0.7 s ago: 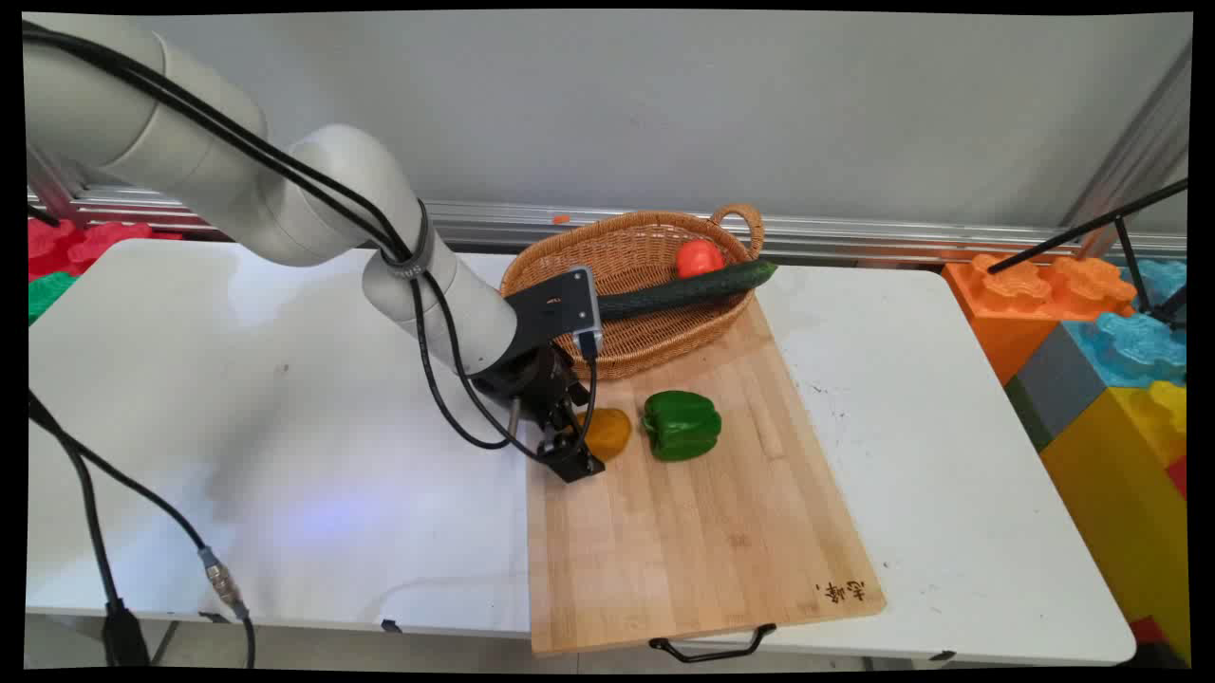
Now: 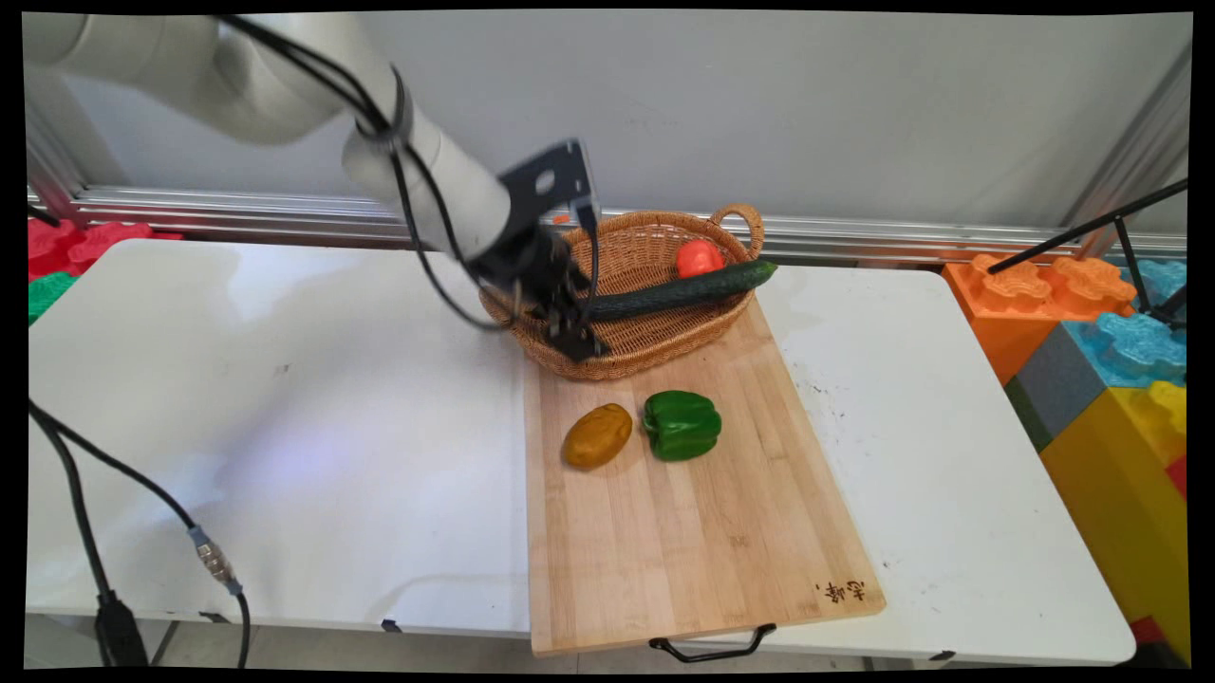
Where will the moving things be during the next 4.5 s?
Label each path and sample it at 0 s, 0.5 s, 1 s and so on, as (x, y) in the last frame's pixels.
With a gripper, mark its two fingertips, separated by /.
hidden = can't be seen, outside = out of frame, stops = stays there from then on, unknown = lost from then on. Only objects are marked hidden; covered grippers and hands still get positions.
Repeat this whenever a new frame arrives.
long green cucumber: (661, 296) (661, 296) (661, 296) (661, 296) (660, 293) (662, 275) (694, 268) (729, 274) (725, 367) (710, 482)
black robot gripper: (596, 355)/(587, 296) (613, 329)/(606, 274) (630, 308)/(624, 256) (643, 317)/(635, 269) (647, 315)/(639, 278) (646, 297)/(639, 269) (675, 296)/(666, 264) (709, 309)/(698, 273) (720, 394)/(708, 353) (725, 467)/(710, 408)

